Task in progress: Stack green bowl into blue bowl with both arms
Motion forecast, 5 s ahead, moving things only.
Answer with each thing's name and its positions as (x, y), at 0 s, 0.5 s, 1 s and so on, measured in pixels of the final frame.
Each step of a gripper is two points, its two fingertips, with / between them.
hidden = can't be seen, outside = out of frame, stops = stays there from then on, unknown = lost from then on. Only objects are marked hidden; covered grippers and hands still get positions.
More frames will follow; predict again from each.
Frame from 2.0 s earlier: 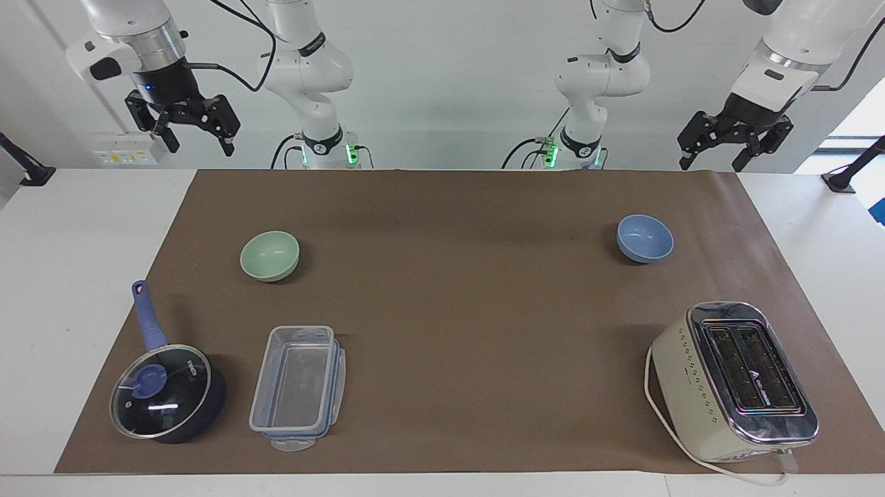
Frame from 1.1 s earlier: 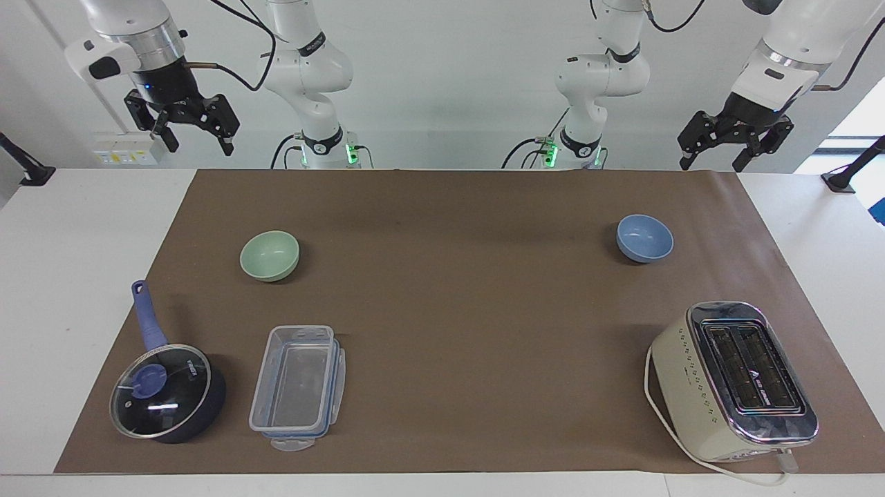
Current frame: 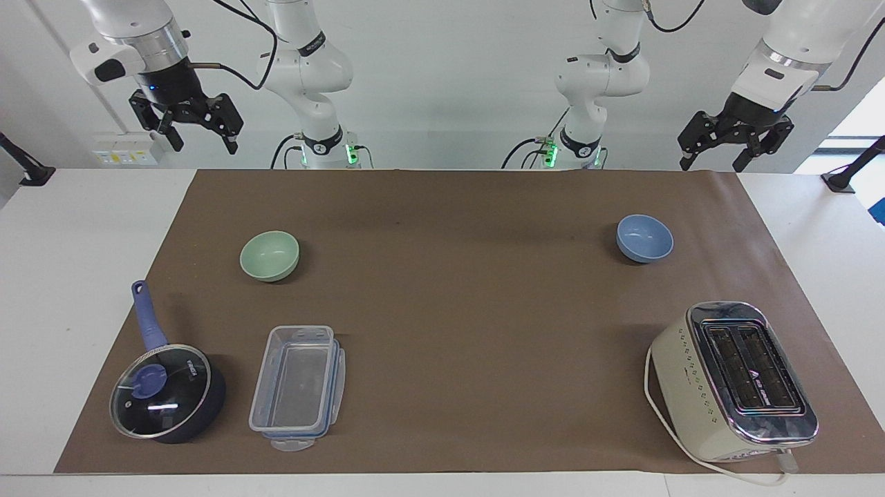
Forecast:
robot's left gripper: (688, 166)/(737, 168) (687, 166)/(736, 168) (687, 166)/(736, 169) (695, 168)/(744, 171) (710, 199)/(754, 203) (690, 222)/(728, 228) (676, 234)/(711, 240) (669, 244)/(702, 250) (661, 239)/(691, 246) (654, 239)/(676, 244) (663, 241)/(664, 241)

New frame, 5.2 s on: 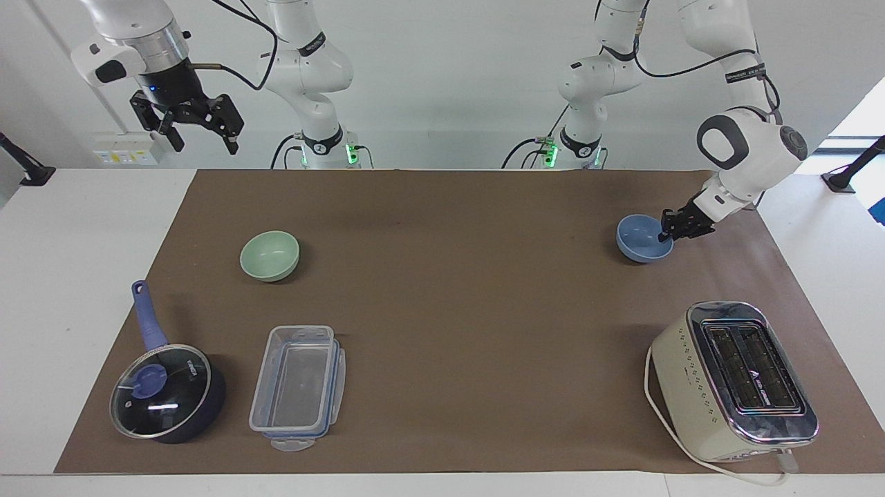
blue bowl: (644, 239) (621, 228) (549, 233) (492, 234) (467, 236) stops
green bowl: (270, 257) (270, 257) (270, 257) (270, 257) (270, 257) (270, 257) (270, 257) (266, 256) (261, 256) (266, 234) (318, 229)
robot's left gripper: (662, 240)/(664, 241) (646, 235)/(648, 235) (566, 237)/(567, 238) (491, 236)/(493, 236) (486, 238)/(487, 238) (478, 237)/(498, 238) (526, 217)/(564, 222) (621, 193)/(667, 198) (684, 169)/(733, 173) stops
robot's right gripper: (182, 147)/(232, 150) (182, 147)/(232, 151) (169, 151)/(219, 153) (174, 194)/(221, 195) (202, 246)/(244, 244) (216, 265)/(255, 263) (223, 266)/(260, 264) (240, 267)/(251, 267) (236, 264)/(238, 264) (230, 241)/(233, 240) (302, 234)/(304, 234)

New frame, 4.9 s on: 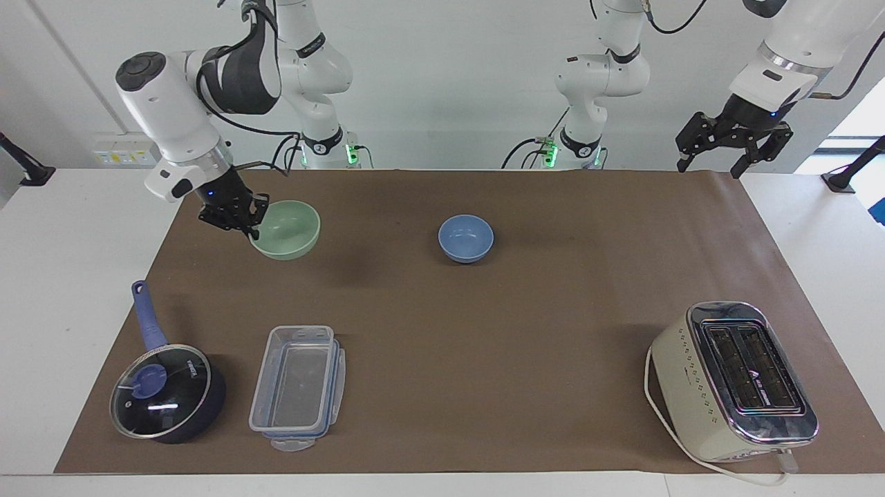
green bowl: (285, 231) (406, 224) (451, 217) (467, 225) (466, 226) (470, 230) stops
robot's right gripper: (272, 237)/(275, 237) (377, 227)/(379, 227) (435, 224)/(437, 224) (440, 231)/(442, 231) (438, 232)/(440, 232) (442, 236)/(444, 236) (442, 238)/(444, 238) (435, 240)/(450, 238) (401, 242)/(439, 239) (332, 231)/(373, 235) (308, 197)/(352, 202)

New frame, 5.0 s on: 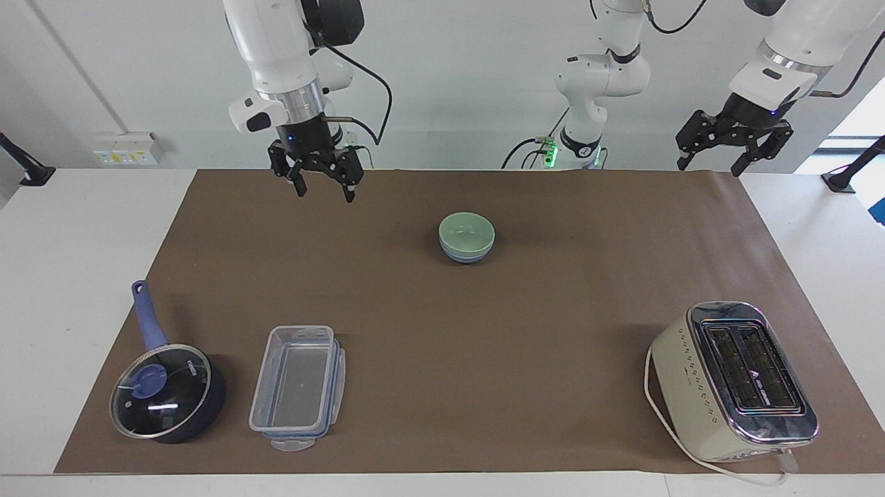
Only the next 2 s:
robot's right gripper: (307, 196)/(351, 201) (240, 159)/(282, 169) (170, 134)/(214, 142) (173, 139)/(221, 145) (186, 145)/(234, 150)

